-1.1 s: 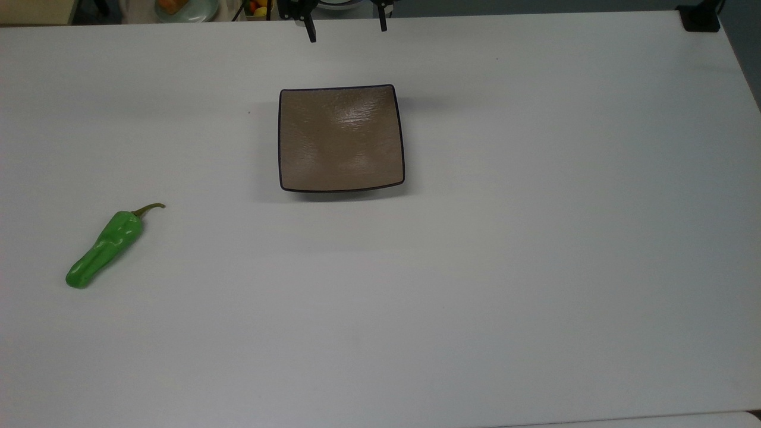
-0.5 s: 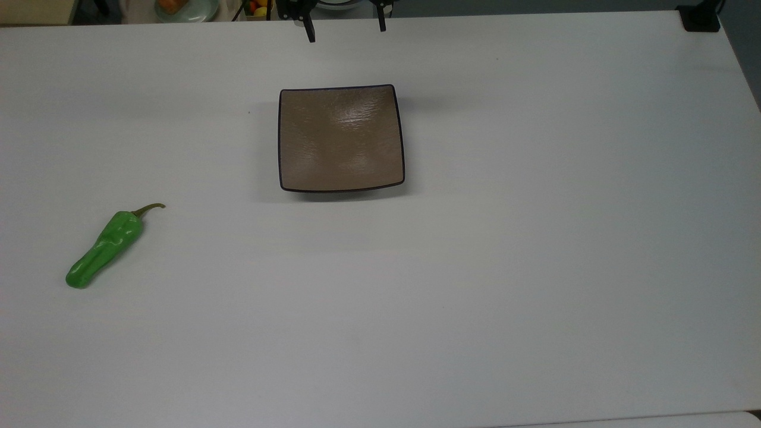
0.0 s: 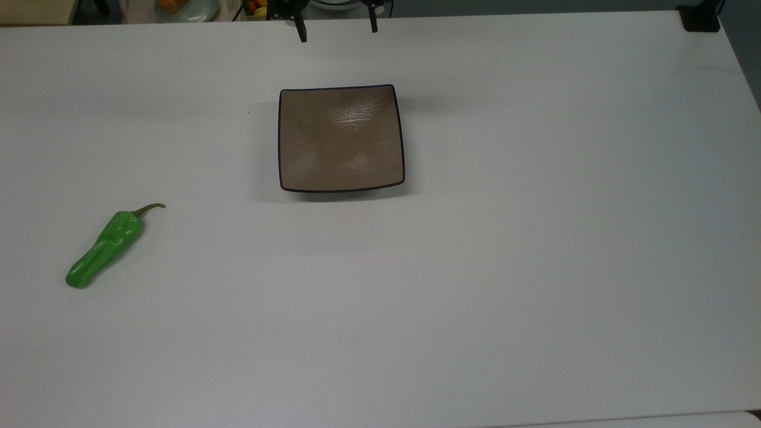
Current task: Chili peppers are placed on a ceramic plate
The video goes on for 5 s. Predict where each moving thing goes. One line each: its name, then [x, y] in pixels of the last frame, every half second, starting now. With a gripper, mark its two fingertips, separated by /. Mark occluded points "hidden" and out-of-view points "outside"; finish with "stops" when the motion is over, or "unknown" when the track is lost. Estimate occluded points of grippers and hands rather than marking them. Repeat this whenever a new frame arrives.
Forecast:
green chili pepper: [108, 246] [108, 246] [108, 246] [108, 246] [108, 246] [108, 246] [108, 246] [108, 246] [106, 246] [111, 240] [149, 207]
black two-finger robot gripper: [303, 40]/[375, 31] [256, 53]/[328, 52] [199, 81]/[265, 93] [145, 115]/[201, 139] [104, 150]/[152, 179] [77, 181]/[119, 212] [75, 212]/[117, 243] [77, 226]/[117, 257] [86, 235]/[116, 259] [101, 237]/[120, 252] [138, 205]/[160, 220]

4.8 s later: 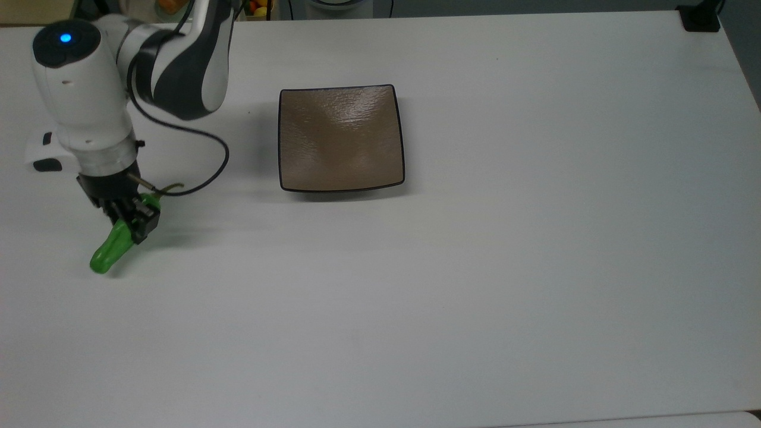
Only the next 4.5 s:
green chili pepper: [128, 229] [186, 167] [260, 122] [311, 108] [339, 108] [344, 118] [347, 126] stops
black two-finger robot gripper: [118, 227]/[138, 243] [173, 167]/[198, 181] [246, 125]/[274, 133] [297, 113]/[325, 115] [326, 113]/[353, 112] [331, 121]/[357, 120] [318, 122]/[366, 120] [311, 115]/[369, 113] [317, 68]/[383, 68] [336, 20]/[407, 17]

